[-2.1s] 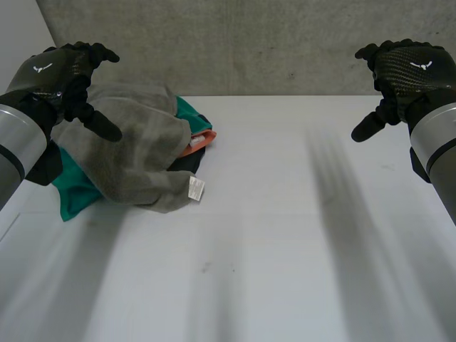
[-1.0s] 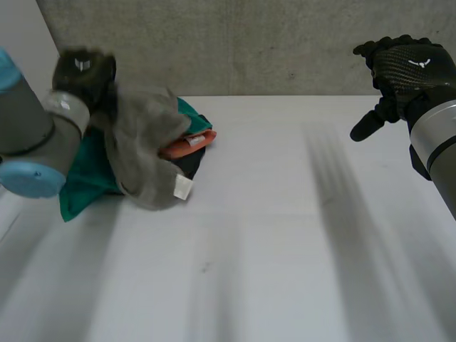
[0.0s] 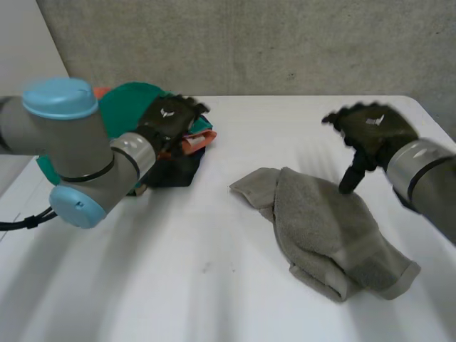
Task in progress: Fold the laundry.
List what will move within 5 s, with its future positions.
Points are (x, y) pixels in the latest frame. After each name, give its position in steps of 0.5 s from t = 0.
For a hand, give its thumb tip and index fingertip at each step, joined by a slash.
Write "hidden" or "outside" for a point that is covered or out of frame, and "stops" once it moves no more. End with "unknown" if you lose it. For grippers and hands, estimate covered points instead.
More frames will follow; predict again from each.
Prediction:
gray towel: (328, 230) (328, 230) (328, 230) (329, 230) (330, 229) (331, 228) (307, 209) (283, 189) (284, 186) (292, 187) (281, 46)
green towel: (115, 138) (99, 136) (82, 133) (75, 131) stops
orange towel: (139, 127) (123, 126) (106, 124) (99, 124) stops
black towel: (144, 152) (127, 150) (111, 148) (104, 148) stops
tan towel: (139, 157) (127, 153) (115, 150) (110, 148) stops
left robot hand: (178, 154)/(207, 110) (160, 147)/(185, 99) (143, 141)/(162, 88) (163, 148)/(180, 103) (208, 165)/(225, 134) (254, 182)/(269, 165) (215, 157)/(230, 136) (177, 132)/(191, 106) (149, 127)/(160, 104) (123, 127)/(130, 108) (138, 30)/(144, 16)
right robot hand: (344, 190)/(323, 121) (352, 201)/(331, 132) (359, 212)/(338, 143) (364, 216)/(345, 158) (367, 216)/(350, 176) (370, 216)/(356, 194) (351, 223)/(336, 189) (332, 231)/(315, 184) (357, 200)/(341, 166) (393, 160)/(378, 144) (366, 125)/(349, 103)

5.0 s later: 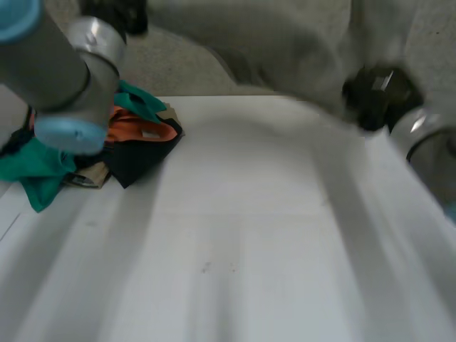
gray towel: (281, 46) (267, 203) (255, 191) (221, 114) (274, 164) (255, 87) (262, 170) (261, 169) (261, 168) (262, 148) (263, 124)
left robot hand: (138, 30)/(144, 16) (154, 120)/(160, 102) (133, 123)/(141, 104) (58, 84)/(64, 58) (131, 88)/(138, 71) outside (144, 176)/(151, 159) (144, 167)/(150, 150) (141, 164)/(147, 147) (128, 122)/(135, 104) (113, 70)/(121, 51)
right robot hand: (366, 125)/(349, 103) (343, 199)/(309, 143) (319, 179)/(303, 150) (420, 54)/(430, 32) (393, 101)/(385, 83) (407, 84)/(398, 71) (362, 204)/(349, 166) (336, 198)/(322, 155) (328, 194)/(318, 174) (370, 141)/(366, 124) (425, 76)/(427, 57)

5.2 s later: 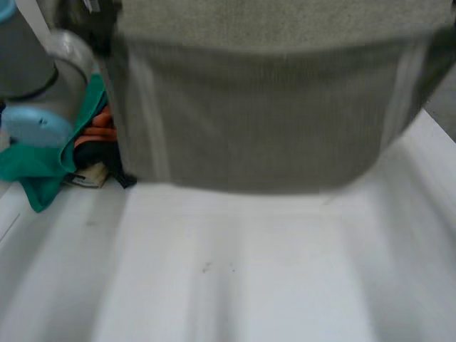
gray towel: (264, 114) (270, 161) (275, 201) (277, 210) (278, 214) (278, 203) (276, 191) (274, 191) (313, 199) (249, 199) (249, 204)
left robot hand: (107, 50)/(115, 30) (107, 164)/(117, 145) (113, 245)/(123, 227) (141, 195)/(151, 180) (150, 181)/(160, 167) (147, 172)/(157, 157) (152, 153)/(163, 121) (152, 171)/(167, 123) (143, 176)/(161, 116) (140, 190)/(159, 127) (154, 188)/(175, 122)
right robot hand: (447, 50)/(452, 30) (451, 149)/(451, 120) (449, 222)/(446, 185) (429, 194)/(420, 146) (417, 210)/(405, 174) (414, 206)/(403, 185) (400, 171)/(388, 131) (404, 195)/(394, 165) (453, 202)/(449, 187) (187, 229)/(172, 212) (242, 204)/(228, 178)

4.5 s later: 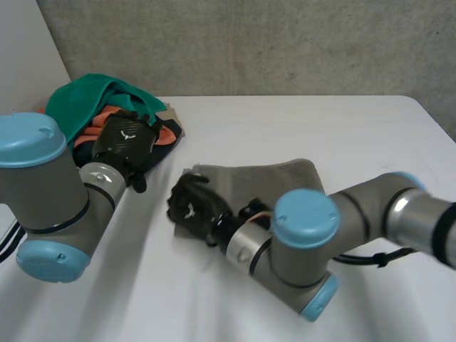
gray towel: (249, 199) (249, 204) (243, 199) (242, 209) (241, 213) (240, 217) (269, 189) (363, 150) (423, 144) stops
green towel: (75, 130) (75, 130) (75, 130) (75, 130) (75, 130) (75, 130) (75, 130) (75, 130) (75, 130) (75, 130) (78, 118)
left robot hand: (140, 190)/(159, 127) (154, 188)/(175, 122) (156, 180)/(177, 109) (212, 194)/(229, 127) (222, 223)/(233, 161) (234, 227)/(268, 165) (248, 211)/(300, 146) (254, 197)/(309, 127) (260, 197)/(316, 125) (164, 116)/(185, 38) (96, 91)/(110, 49)
right robot hand: (187, 229)/(172, 212) (242, 204)/(228, 178) (229, 199)/(217, 171) (264, 208)/(246, 157) (275, 219)/(254, 161) (270, 241)/(254, 183) (301, 198)/(291, 158) (395, 152)/(395, 127) (452, 157)/(455, 135) (363, 162)/(341, 99) (356, 199)/(326, 139)

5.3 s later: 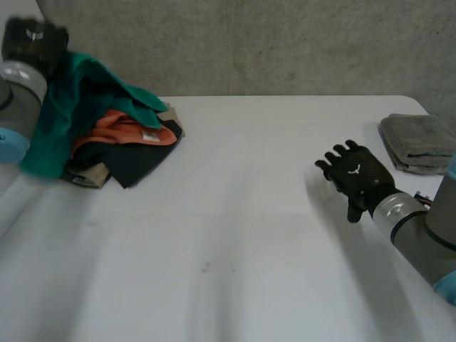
green towel: (80, 110) (251, 171) (253, 198) (257, 209) (261, 217) (264, 216) (264, 209) (265, 182) (264, 174) (248, 171) (250, 144)
left robot hand: (56, 76)/(66, 56) (235, 133)/(248, 107) (233, 167)/(249, 141) (207, 181)/(221, 156) (180, 192)/(190, 162) (158, 196)/(164, 147) (182, 193)/(192, 163) (181, 160)/(188, 148) (172, 162)/(180, 148) (167, 137)/(175, 117) (148, 90)/(157, 66)
right robot hand: (353, 220)/(316, 163) (356, 198)/(340, 133) (287, 217)/(283, 178) (297, 223)/(281, 180) (309, 216)/(284, 170) (323, 178)/(294, 128) (306, 185)/(279, 153) (310, 152)/(292, 128) (308, 193)/(281, 146) (318, 207)/(294, 152) (362, 139)/(341, 96)

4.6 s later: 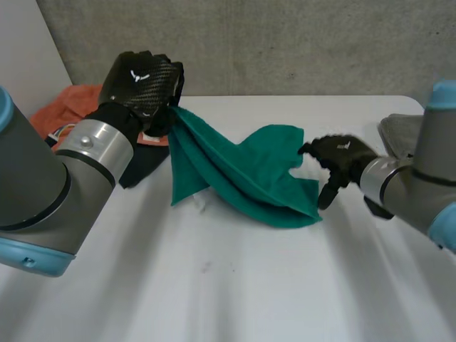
green towel: (242, 171) (252, 137) (260, 137) (252, 93) (242, 97) (244, 162) (254, 158) (259, 160) (264, 157) (266, 136) (269, 100)
left robot hand: (166, 128)/(175, 107) (143, 81)/(153, 56) (140, 72)/(150, 48) outside outside (163, 208)/(183, 161) (148, 204)/(163, 168) (150, 192)/(158, 173) (121, 184)/(129, 166) (84, 133)/(91, 113) (79, 87)/(86, 66)
right robot hand: (321, 207)/(299, 152) (372, 123)/(351, 82) (393, 81)/(375, 56) outside outside (352, 161)/(337, 137) (362, 134)/(349, 112) (372, 143)/(359, 121) (396, 141)/(381, 119) (428, 117)/(410, 91) (436, 82)/(422, 58)

